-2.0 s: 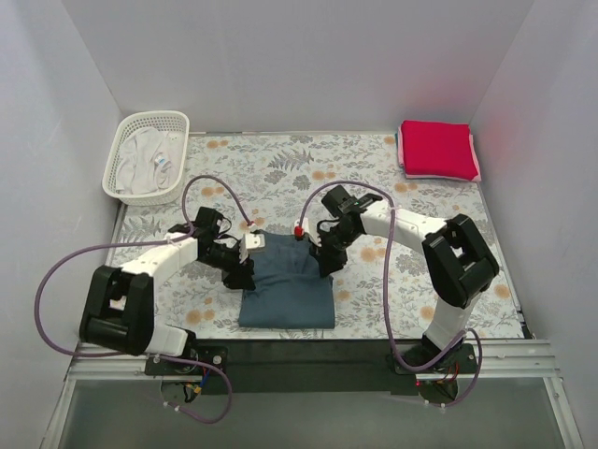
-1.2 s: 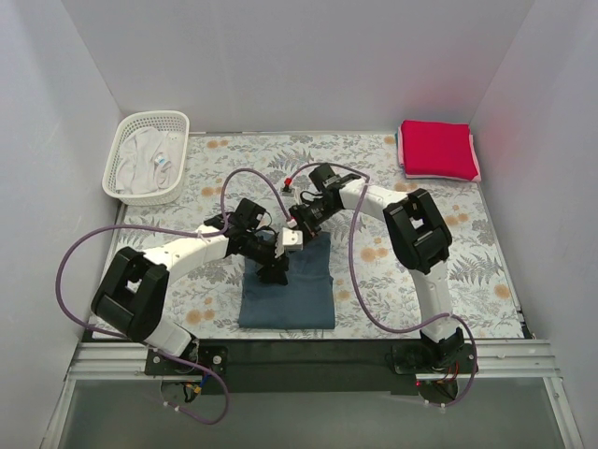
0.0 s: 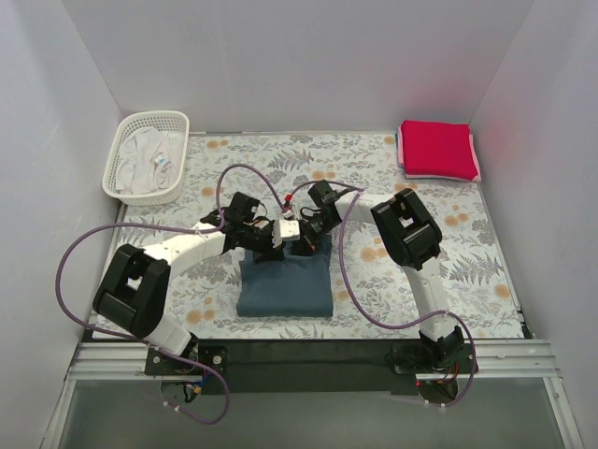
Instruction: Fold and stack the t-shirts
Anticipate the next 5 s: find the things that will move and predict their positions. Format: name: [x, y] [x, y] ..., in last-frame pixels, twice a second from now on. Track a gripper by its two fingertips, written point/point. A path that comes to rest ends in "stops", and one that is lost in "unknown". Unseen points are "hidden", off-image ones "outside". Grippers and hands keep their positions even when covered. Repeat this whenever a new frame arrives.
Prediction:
dark blue t-shirt: [286, 276] [286, 276] [287, 280] [289, 293] [291, 304] [291, 304] [290, 295] [287, 289] [286, 290] [288, 296] [291, 306]
robot's left gripper: [284, 257]/[284, 259] [284, 267]/[284, 269] [288, 278]/[287, 280] [291, 299]/[290, 302] [289, 302]/[289, 304] [291, 292]/[291, 295] [289, 261]/[289, 263] [291, 249]/[291, 251] [289, 254]/[289, 256] [292, 271]/[292, 274] [298, 270]/[298, 272]
robot's right gripper: [290, 266]/[290, 266] [283, 241]/[284, 240] [290, 254]/[290, 254] [292, 276]/[293, 275] [292, 260]/[293, 260] [293, 268]/[293, 268] [293, 270]/[293, 270] [293, 271]/[293, 271] [293, 271]/[293, 270] [297, 258]/[297, 257] [295, 264]/[295, 264]

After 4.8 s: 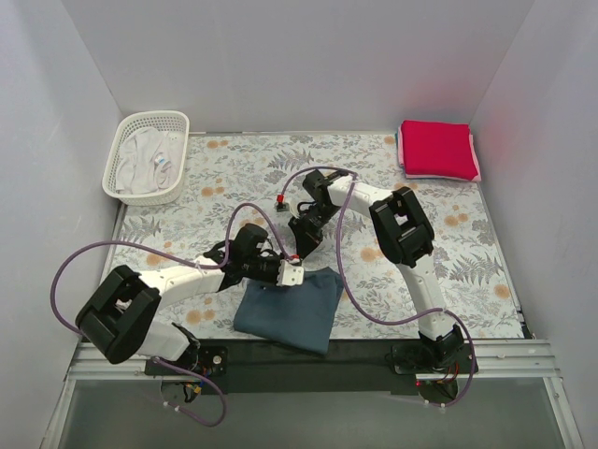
dark blue t-shirt: [291, 307] [292, 306] [295, 301] [301, 280] [303, 273] [303, 273] [303, 273] [304, 272] [308, 270] [314, 259] [317, 246]
robot's left gripper: [295, 278]/[294, 280] [302, 265]/[302, 267] [304, 264]/[304, 266] [309, 235]/[312, 240] [273, 213]/[283, 218] [268, 230]/[279, 233] [268, 233]/[279, 236] [273, 234]/[276, 235] [274, 234]/[275, 235] [272, 230]/[273, 230] [270, 214]/[277, 215]
robot's right gripper: [298, 261]/[298, 260] [292, 271]/[292, 271] [297, 237]/[300, 232] [354, 187]/[364, 179] [354, 228]/[360, 228] [346, 247]/[355, 247] [344, 252]/[351, 253] [349, 253]/[349, 253] [356, 246]/[356, 246] [354, 228]/[354, 228] [348, 213]/[360, 209]

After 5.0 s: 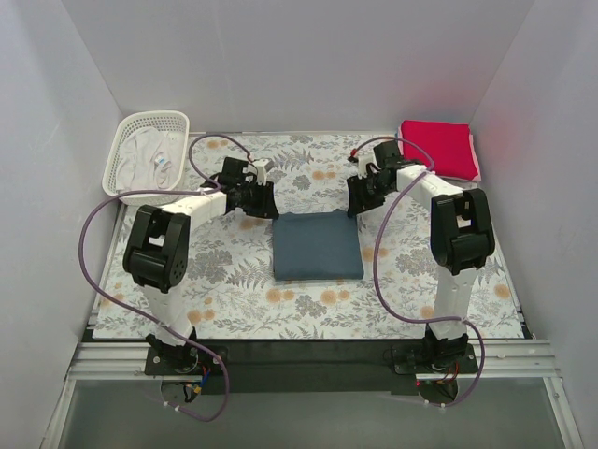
robot's left gripper: [272, 214]/[278, 215] [291, 237]/[300, 238] [295, 276]/[304, 269] [282, 268]/[290, 265] [288, 283]/[296, 277] [313, 257]/[319, 255] [318, 259]/[327, 252] [305, 219]/[313, 212] [288, 221]/[295, 212] [319, 215]/[327, 221] [342, 266]/[346, 281]
robot's right gripper: [349, 214]/[358, 211] [329, 237]/[341, 231] [327, 267]/[335, 272] [340, 269]/[348, 266] [332, 277]/[340, 278] [341, 237]/[347, 234] [347, 223]/[355, 224] [327, 210]/[332, 212] [335, 217]/[336, 218] [354, 190]/[368, 189] [384, 218]/[402, 228]

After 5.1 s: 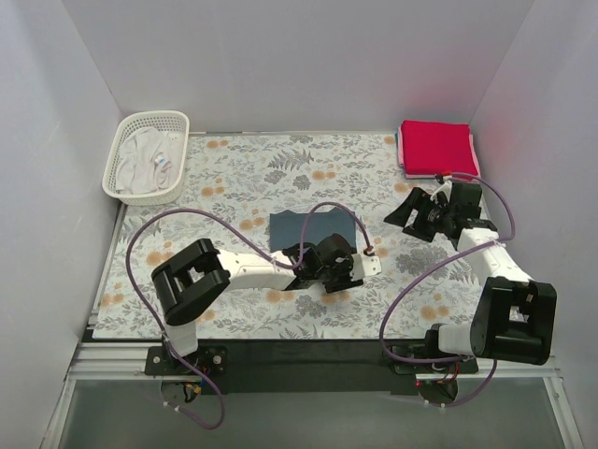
dark blue t-shirt: [314, 246] [314, 246] [314, 244] [315, 242] [316, 242] [319, 241] [335, 221] [367, 179] [386, 153] [394, 142] [404, 129]
robot's left gripper: [344, 268]/[347, 283] [352, 273]/[353, 276] [355, 254]/[356, 256] [357, 254]/[358, 256] [355, 250]/[356, 252] [355, 249]/[356, 251] [320, 221]/[334, 235] [294, 236]/[314, 253] stops
robot's right gripper: [386, 219]/[403, 229] [384, 239]/[396, 251] [361, 241]/[372, 254] [354, 232]/[364, 247] [341, 224]/[348, 234] [338, 220]/[339, 221] [348, 183]/[348, 183] [380, 140]/[380, 140] [392, 117]/[392, 117] [396, 108]/[396, 108] [400, 97]/[400, 97]

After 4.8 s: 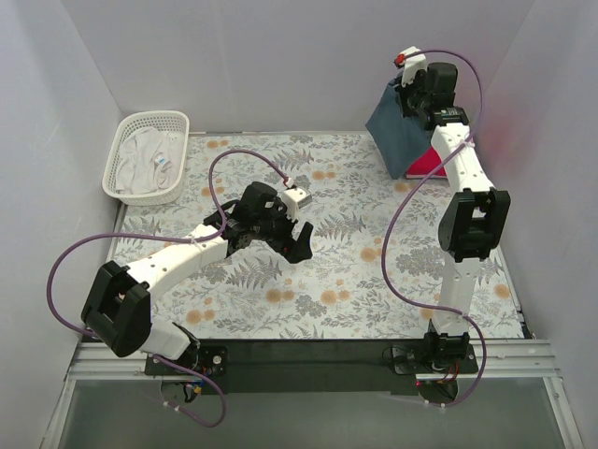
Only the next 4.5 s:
dark blue t-shirt: [402, 130] [408, 126] [417, 123] [430, 123] [431, 128] [432, 134] [434, 139] [436, 143] stops
robot's left gripper: [292, 237]/[313, 256] [292, 238]/[312, 257] [292, 238]/[312, 257] [294, 239]/[313, 258] [295, 240]/[314, 259] [295, 242]/[314, 260] [295, 243]/[315, 260] [291, 237]/[312, 252] [260, 204]/[282, 205] [227, 231]/[250, 225]
robot's right gripper: [399, 98]/[399, 98] [406, 93]/[406, 93] [418, 90]/[418, 90] [437, 89]/[437, 89] [438, 97]/[438, 97] [445, 98]/[445, 98] [446, 108]/[460, 96] [448, 109]/[475, 90] [437, 98]/[471, 82] [378, 234]/[401, 225]

